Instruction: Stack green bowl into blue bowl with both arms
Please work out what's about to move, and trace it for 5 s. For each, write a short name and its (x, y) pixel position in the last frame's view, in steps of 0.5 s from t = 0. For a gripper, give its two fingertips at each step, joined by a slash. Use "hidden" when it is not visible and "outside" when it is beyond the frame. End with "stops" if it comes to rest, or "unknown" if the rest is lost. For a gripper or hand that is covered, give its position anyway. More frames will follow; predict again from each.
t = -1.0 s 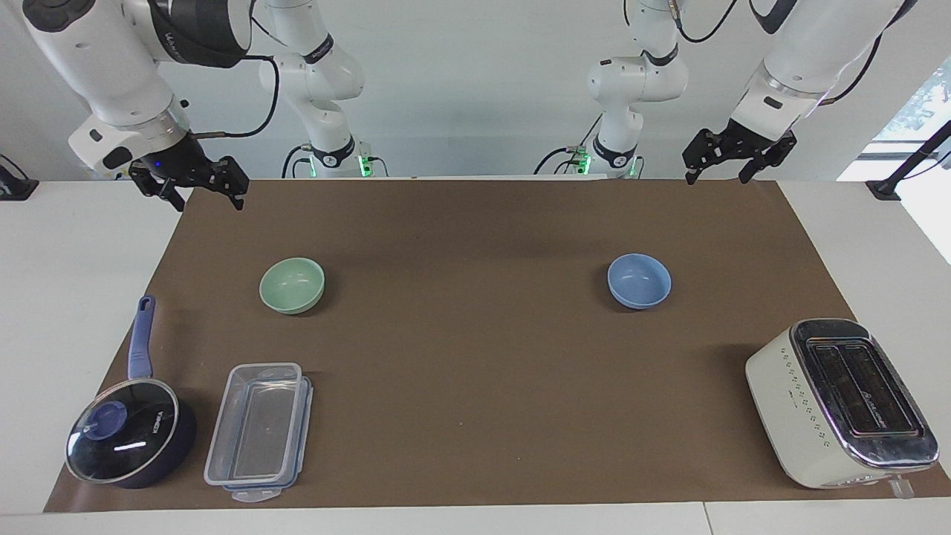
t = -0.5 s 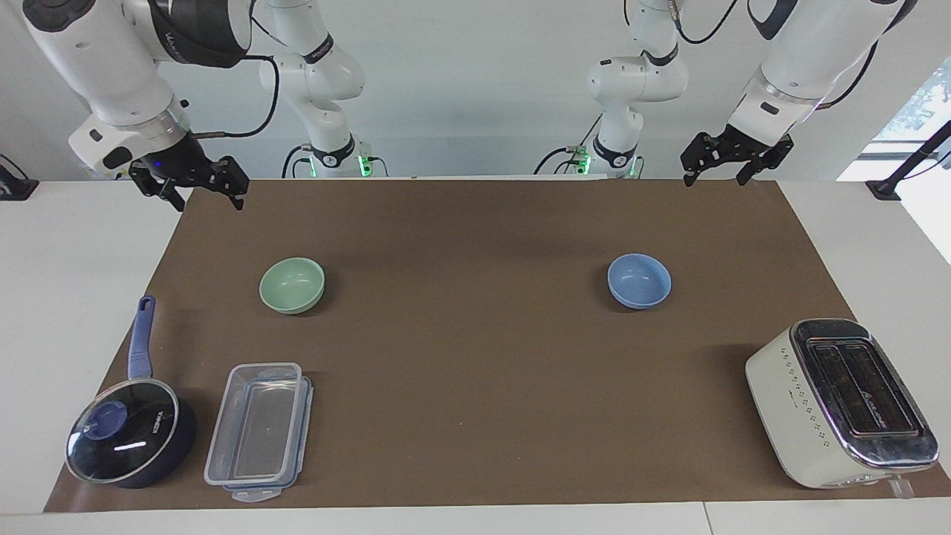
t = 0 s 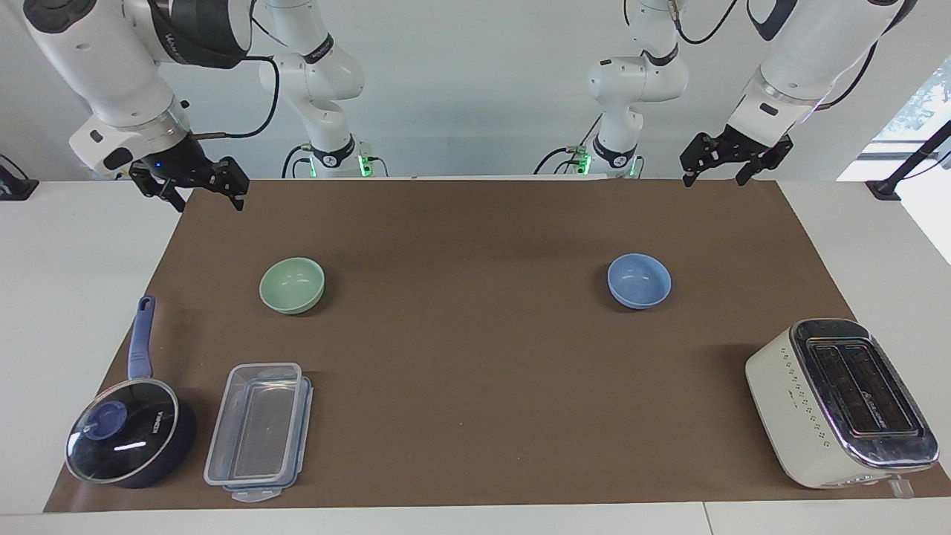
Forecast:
green bowl: (293, 285) (293, 285) (293, 285) (293, 278) (294, 252) (295, 216) (298, 211) (299, 211) (301, 214) (345, 234) (448, 273)
blue bowl: (639, 281) (639, 281) (639, 281) (639, 281) (613, 279) (560, 274) (492, 271) (475, 275) stops
robot's left gripper: (690, 182)/(740, 180) (674, 222)/(719, 220) (655, 268)/(695, 268) (652, 278)/(688, 278) (655, 281)/(673, 281) (606, 276)/(608, 276) (504, 274)/(506, 274) (501, 279)/(503, 279) (494, 274)/(515, 276) (605, 243)/(650, 240) (672, 217)/(717, 219)
robot's right gripper: (178, 254)/(224, 252) (236, 286)/(277, 281) (253, 297)/(285, 291) (270, 293)/(273, 293) (248, 251)/(250, 251) (255, 220)/(257, 219) (263, 220)/(265, 220) (263, 220)/(265, 220) (264, 222)/(266, 222) (354, 255)/(356, 254) (422, 279)/(424, 278)

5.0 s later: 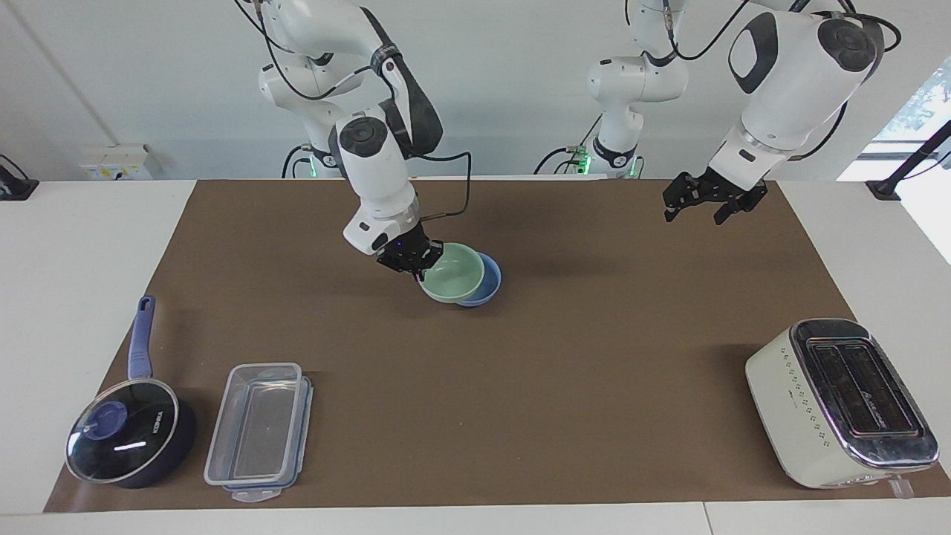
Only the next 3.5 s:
green bowl: (450, 273) (464, 269) stops
robot's left gripper: (672, 217)/(717, 219) (690, 193)/(739, 193) (693, 193)/(742, 193) (693, 194)/(742, 193) (694, 195)/(744, 194) (697, 195)/(746, 194) stops
robot's right gripper: (422, 278)/(424, 278) (431, 276)/(433, 276) (440, 277)/(442, 276) (430, 279)/(449, 276) (333, 255)/(382, 255) (227, 199)/(281, 202) (220, 210)/(273, 212) (206, 217)/(258, 219)

